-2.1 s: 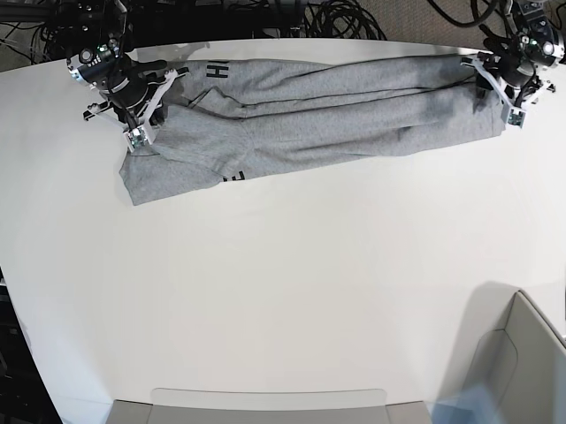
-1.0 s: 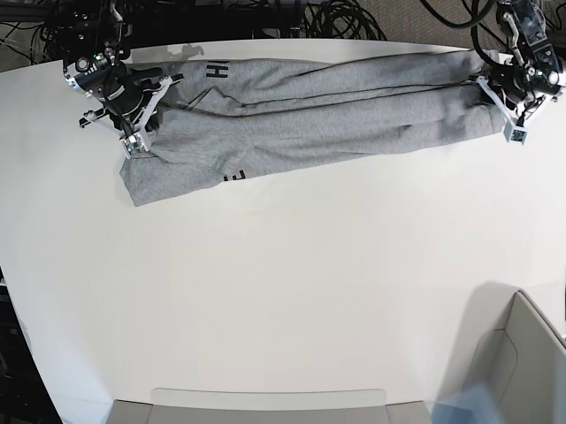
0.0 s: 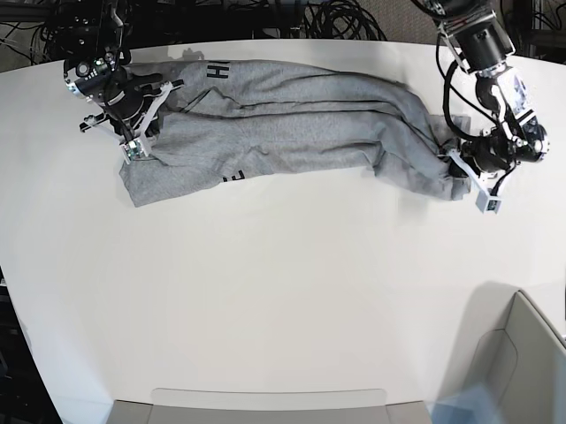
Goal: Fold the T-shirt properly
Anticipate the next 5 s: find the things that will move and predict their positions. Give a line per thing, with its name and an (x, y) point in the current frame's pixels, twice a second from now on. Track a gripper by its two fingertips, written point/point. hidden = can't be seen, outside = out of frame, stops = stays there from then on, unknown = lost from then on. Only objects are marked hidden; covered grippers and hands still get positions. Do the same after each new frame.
grey T-shirt with black lettering: (287, 131) (295, 140) (318, 130) (318, 132) (318, 133) (320, 134) (325, 135) (326, 135) (325, 135) (329, 130) (333, 131)
robot's left gripper: (438, 143)/(436, 143) (490, 148)/(488, 147) (522, 150)/(519, 149) (516, 145)/(514, 144) (509, 136)/(507, 136) (526, 140)/(508, 136) (525, 138)/(508, 138) (490, 132)/(482, 131) (496, 129)/(493, 129) (530, 140)/(527, 140) (513, 141)/(510, 140)
robot's right gripper: (149, 133)/(148, 133) (150, 134)/(149, 134) (158, 138)/(154, 139) stops

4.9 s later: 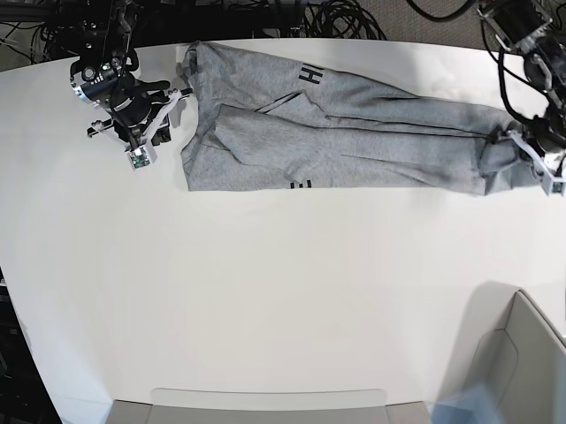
grey T-shirt with black lettering: (337, 132) (317, 129) stops
robot's left gripper: (525, 148)/(522, 147) (449, 144)/(445, 142) (380, 139)/(377, 136) (380, 141)/(368, 132) (358, 152)/(346, 143) (411, 138)/(409, 137) (369, 86)/(367, 85) (400, 146)/(398, 145) (401, 131)/(399, 130) (401, 132)/(399, 131) (400, 127)/(398, 126)
robot's right gripper: (162, 139)/(154, 141) (162, 139)/(154, 141) (162, 133)/(155, 135) (162, 133)/(155, 135) (162, 135)/(155, 137) (162, 136)/(154, 138) (160, 146)/(153, 148) (153, 155)/(145, 156) (169, 157)/(152, 163) (187, 126)/(173, 128) (205, 125)/(189, 126)

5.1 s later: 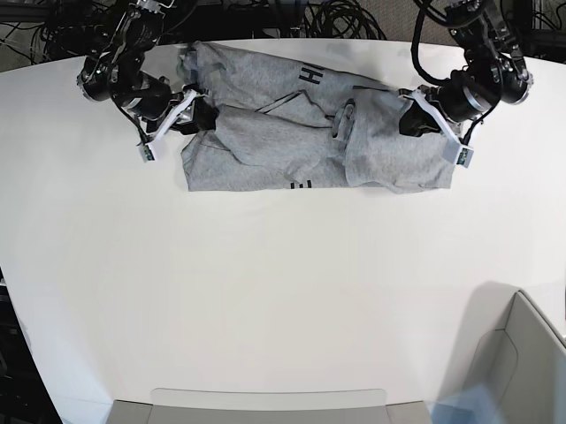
grey T-shirt with black lettering: (314, 128) (323, 130) (309, 140) (271, 155) (241, 166) (260, 163) (279, 160) (283, 158) stops
robot's left gripper: (400, 124)/(398, 123) (400, 122)/(398, 121) (401, 122)/(399, 121) (401, 116)/(399, 115) (406, 113)/(404, 112) (408, 109)/(406, 108) (408, 110)/(406, 109) (408, 110)/(406, 109) (408, 109)/(406, 109) (407, 111)/(405, 110) (403, 101)/(402, 100)
robot's right gripper: (213, 125)/(197, 127) (259, 124)/(245, 129) (244, 140)/(241, 141) (154, 175)/(151, 175) (160, 195)/(156, 196) (244, 187)/(240, 189) (297, 175)/(292, 176) (332, 154)/(316, 161) (325, 158)/(303, 167) (248, 164)/(237, 165) (351, 128)/(345, 133)

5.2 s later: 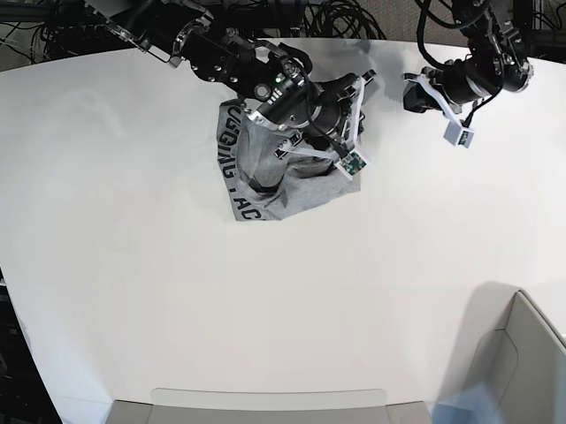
grey T-shirt with black lettering: (286, 155) (292, 159) (298, 162) (302, 164) stops
robot's left gripper: (405, 101)/(403, 100) (408, 103)/(407, 102) (409, 106)/(407, 106) (409, 110)/(407, 109) (410, 120)/(408, 119) (359, 137)/(347, 127) (321, 121)/(309, 108) (317, 125)/(297, 111) (310, 125)/(291, 117) (301, 110)/(300, 109) (342, 131)/(340, 131)
robot's right gripper: (349, 136)/(343, 141) (280, 164)/(272, 166) (313, 234)/(306, 237) (336, 217)/(330, 221) (316, 223)/(308, 226) (169, 177)/(162, 177) (156, 163)/(149, 164) (155, 161)/(148, 162) (150, 162)/(143, 163) stops

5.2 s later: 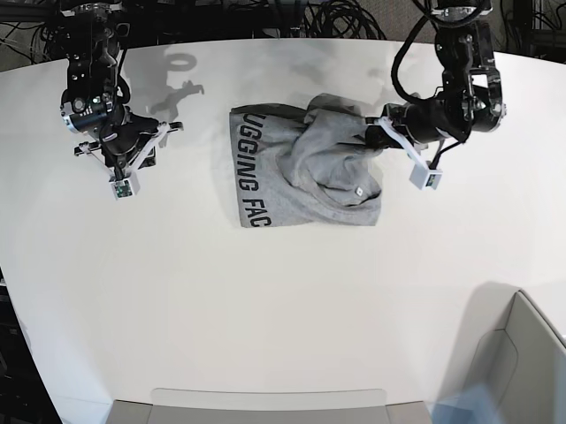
robot's left gripper: (364, 134)/(362, 134) (374, 120)/(365, 118) (393, 147)/(376, 143) (389, 190)/(374, 189) (377, 182)/(362, 181) (374, 187)/(359, 187) (375, 210)/(360, 209) (370, 205)/(368, 206) (381, 238)/(379, 239) (343, 175)/(341, 173) (301, 91)/(299, 88)
robot's right gripper: (146, 163)/(139, 163) (147, 163)/(140, 164) (148, 163)/(141, 164) (146, 161)/(139, 162) (146, 162)/(140, 163) (145, 163)/(138, 164) (146, 167)/(139, 168) (146, 171)/(139, 172) (146, 172)/(139, 173) (146, 179)/(139, 180) (156, 171)/(149, 173)

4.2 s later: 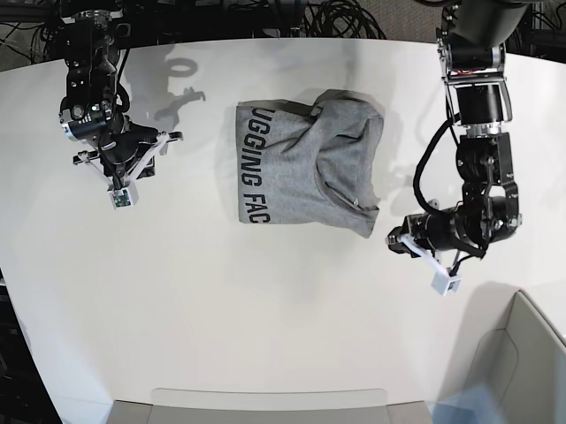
grey T-shirt with black lettering: (308, 162) (308, 162) (308, 164) (308, 167) (307, 167) (313, 168) (332, 170) (345, 172) (345, 175) (363, 187) (416, 203)
robot's left gripper: (386, 238)/(383, 238) (317, 131)/(315, 129) (329, 104)/(327, 102) (378, 139)/(375, 137) (323, 122)/(322, 121) (329, 113)/(329, 113) (367, 173)/(367, 173) (378, 226)/(378, 226) (336, 181)/(335, 181) (355, 173)/(355, 172) (427, 183)/(426, 183)
robot's right gripper: (146, 172)/(139, 173) (148, 177)/(141, 178) (155, 171)/(148, 172) (154, 172)/(147, 173) (177, 206)/(174, 207) (233, 217)/(233, 217) (282, 166)/(281, 166) (274, 146)/(274, 147) (191, 150)/(191, 150) stops

